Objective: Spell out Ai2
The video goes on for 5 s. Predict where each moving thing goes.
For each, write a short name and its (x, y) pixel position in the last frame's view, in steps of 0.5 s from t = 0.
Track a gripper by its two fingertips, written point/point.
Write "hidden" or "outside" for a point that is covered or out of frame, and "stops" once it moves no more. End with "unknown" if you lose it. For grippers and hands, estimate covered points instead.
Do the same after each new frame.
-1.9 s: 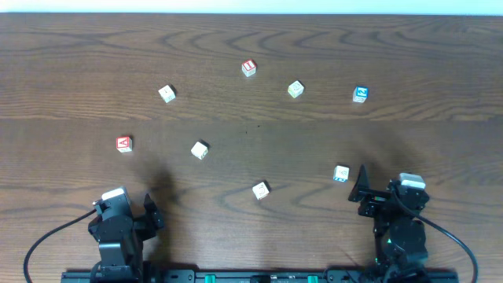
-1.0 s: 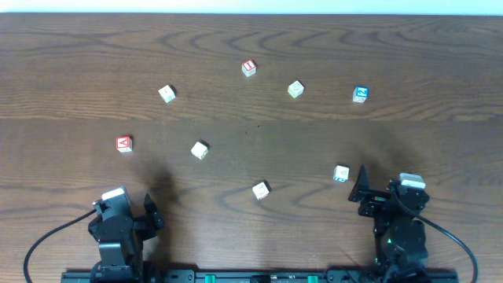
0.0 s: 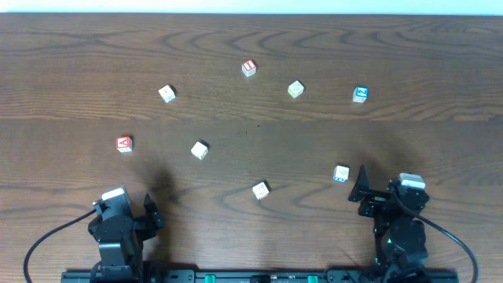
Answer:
robot's right gripper: (363, 167)/(406, 174) (363, 166)/(406, 173) (353, 143)/(392, 136) (286, 51)/(320, 33) outside (226, 20)/(253, 9) (233, 59)/(260, 50) (227, 63)/(254, 50) (236, 66)/(259, 55) (243, 65)/(255, 59) (245, 66)/(254, 62)

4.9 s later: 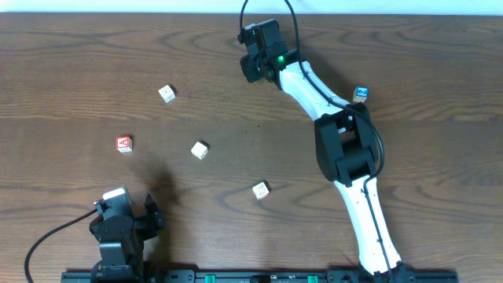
red letter I block: hidden (251, 72) hidden hidden hidden hidden hidden hidden hidden (259, 125) (259, 125)
robot's right gripper: (245, 66)/(254, 62) (246, 70)/(253, 67) (258, 71)/(266, 67) (262, 106)/(271, 103) (256, 124)/(265, 124) (259, 118)/(267, 119) (256, 120)/(265, 121) (255, 120)/(267, 122) (248, 118)/(272, 119) (312, 48)/(354, 53) (350, 82)/(387, 88)

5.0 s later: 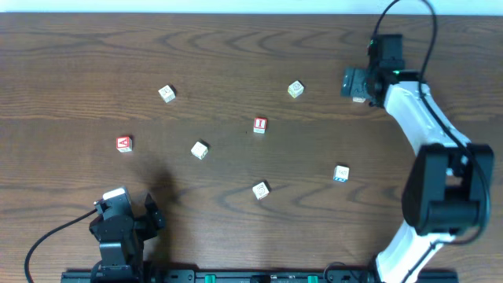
robot's right gripper: (350, 82)/(387, 88) (348, 91)/(379, 89) (347, 91)/(370, 94) (351, 93)/(364, 96) (354, 92)/(360, 95) (320, 95)/(326, 98) (279, 96)/(286, 98) (288, 115)/(294, 120) (281, 106)/(285, 112) (283, 108)/(286, 114) (277, 120)/(280, 127)

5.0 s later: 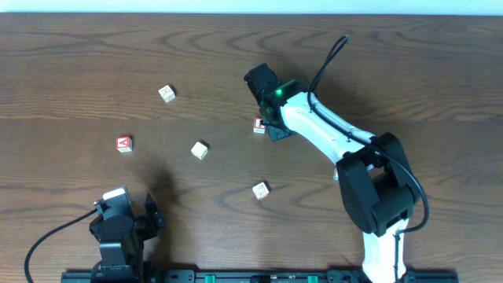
robot's right gripper: (277, 120)/(280, 127) (278, 122)/(280, 129) (279, 118)/(282, 130) (279, 117)/(282, 130) (285, 110)/(291, 120) (276, 110)/(287, 104) (290, 108)/(307, 85) (289, 126)/(295, 98) (282, 133)/(284, 102) (277, 133)/(279, 102) (271, 134)/(272, 106)

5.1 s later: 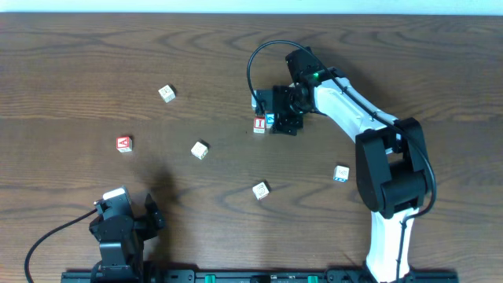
blue number 2 block: (271, 120) (271, 120) (272, 119) (272, 116) (273, 115) hidden (286, 121) hidden hidden hidden hidden
robot's right gripper: (271, 133)/(272, 107) (271, 130)/(272, 111) (270, 128)/(271, 115) (270, 123)/(272, 113) (270, 119)/(275, 112) (271, 117)/(277, 114) (282, 125)/(290, 123) (272, 126)/(281, 125) (271, 122)/(280, 124) stops

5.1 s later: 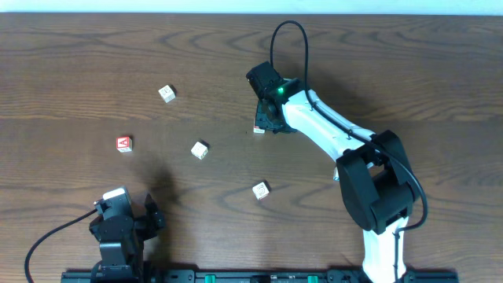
robot's left gripper: (110, 208)/(148, 196) (110, 208)/(148, 196) (110, 208)/(148, 196) (110, 208)/(148, 196) (110, 208)/(148, 196) (110, 208)/(148, 196) (110, 208)/(148, 196) (110, 208)/(148, 196) (110, 208)/(148, 196) (109, 209)/(147, 197) (106, 199)/(144, 185)
robot's right gripper: (270, 123)/(281, 125) (270, 123)/(282, 125) (278, 109)/(293, 111) (296, 108)/(296, 108) (292, 124)/(292, 124) (281, 126)/(281, 126) (281, 124)/(281, 124) (279, 124)/(279, 124) (317, 122)/(317, 122) (347, 151)/(361, 149) (335, 183)/(376, 180)

